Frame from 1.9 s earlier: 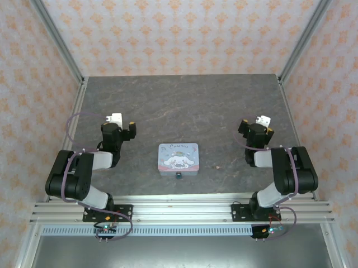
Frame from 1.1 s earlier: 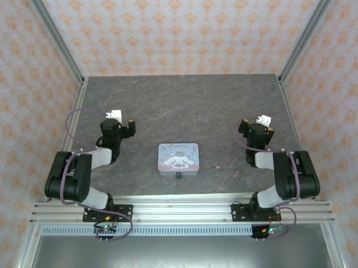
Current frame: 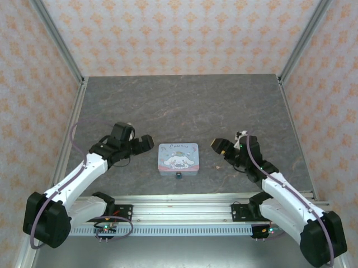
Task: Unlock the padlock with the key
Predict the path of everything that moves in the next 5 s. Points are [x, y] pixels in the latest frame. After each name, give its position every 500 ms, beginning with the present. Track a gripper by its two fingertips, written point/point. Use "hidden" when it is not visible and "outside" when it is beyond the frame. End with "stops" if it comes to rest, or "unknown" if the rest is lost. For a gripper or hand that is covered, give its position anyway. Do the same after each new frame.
blue cartoon tin box: [178, 159] [178, 159] [178, 155] [183, 143] [183, 133] stops
small blue padlock: [178, 175] [178, 175] [180, 172] [183, 159] [182, 147] stops
robot's left gripper: [133, 149]/[150, 142] [150, 157]/[166, 152] [159, 154]/[175, 148] [165, 140]/[181, 134] [166, 129]/[181, 122] [161, 124]/[177, 117] [151, 139]/[167, 132] [157, 146]/[174, 140] stops
robot's right gripper: [213, 143]/[222, 150] [201, 155]/[208, 160] [197, 150]/[200, 152] [200, 135]/[202, 138] [198, 127]/[202, 131] [204, 120]/[212, 129] [213, 146]/[222, 154] [210, 158]/[218, 164] [207, 166]/[215, 170] [208, 164]/[216, 167] [209, 170]/[218, 173]

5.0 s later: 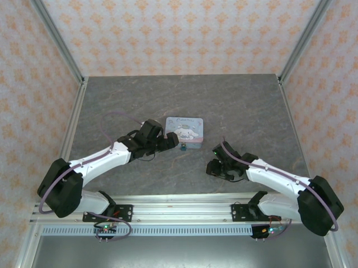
robot's left gripper: [158, 147]/[175, 140] [158, 146]/[175, 140] [158, 146]/[175, 140] [158, 146]/[175, 140] [157, 146]/[174, 140] [155, 143]/[172, 136] [155, 142]/[171, 134] [157, 142]/[173, 134] stops
robot's right gripper: [209, 171]/[218, 173] [210, 173]/[219, 176] [208, 172]/[217, 175] [199, 162]/[206, 165] [200, 163]/[209, 166] [201, 162]/[209, 166] [196, 162]/[204, 167] [199, 163]/[207, 168] [202, 167]/[207, 169] [203, 168]/[203, 168] [206, 163]/[206, 163]

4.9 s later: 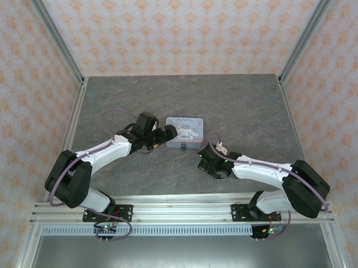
robot's right gripper: [206, 165]/[206, 165] [201, 161]/[201, 161] [199, 165]/[208, 167] [201, 170]/[209, 171] [202, 174]/[208, 174] [203, 171]/[204, 171] [201, 167]/[207, 168] [201, 167]/[207, 168] [203, 168]/[206, 169] [201, 166]/[201, 166] [203, 166]/[203, 166]

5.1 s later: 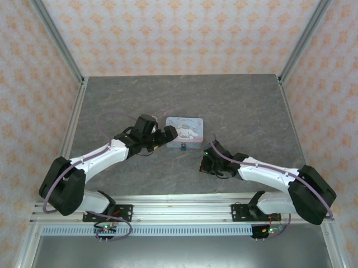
small metal key: hidden hidden hidden [183, 146] [183, 146] [184, 146] [185, 139] [184, 127] [183, 119] stops
robot's left gripper: [160, 143]/[176, 134] [173, 143]/[182, 137] [180, 141]/[183, 139] [182, 141]/[185, 139] [184, 142]/[186, 141] [185, 141]/[185, 141] [184, 131]/[184, 131] [181, 120]/[181, 120] [181, 112]/[181, 112] stops
robot's right gripper: [203, 166]/[203, 166] [195, 157]/[195, 157] [189, 149]/[189, 149] [187, 148]/[187, 148] [187, 147]/[187, 147] [187, 146]/[190, 147] [193, 126]/[202, 136] [191, 116]/[199, 129] [191, 115]/[194, 123] [195, 113]/[197, 119] [191, 111]/[192, 116]

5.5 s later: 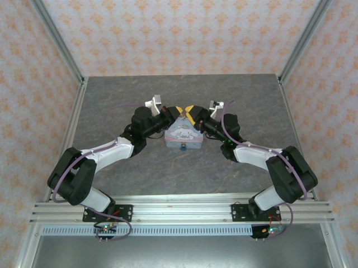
robot's right gripper: [187, 109]/[187, 113] [183, 112]/[184, 115] [183, 113]/[184, 115] [184, 114]/[184, 117] [183, 115]/[184, 117] [183, 114]/[184, 115] [184, 113]/[185, 117] [187, 109]/[188, 114] [183, 112]/[185, 115] [183, 115]/[184, 118] [183, 116]/[184, 118]

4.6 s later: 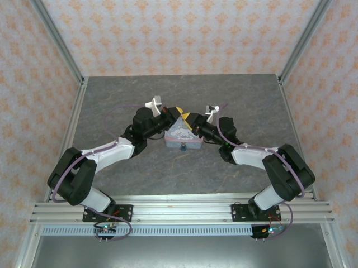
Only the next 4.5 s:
small metal key: [182, 117] [182, 117] [181, 117] [181, 117] [183, 118] [193, 123] [200, 128] [197, 130] stops
robot's left gripper: [182, 110]/[182, 110] [182, 111]/[182, 111] [182, 111]/[182, 111] [181, 110]/[181, 110] [181, 110]/[181, 110] [163, 117]/[174, 107] [167, 147]/[182, 143] [175, 151]/[188, 150] [179, 149]/[190, 150] [180, 146]/[191, 147]
robot's right gripper: [183, 116]/[184, 119] [183, 116]/[184, 118] [184, 115]/[184, 116] [184, 115]/[184, 115] [184, 114]/[184, 114] [199, 122]/[199, 122] [204, 126]/[204, 126] [200, 129]/[200, 129] [199, 127]/[199, 127] [198, 126]/[198, 126]

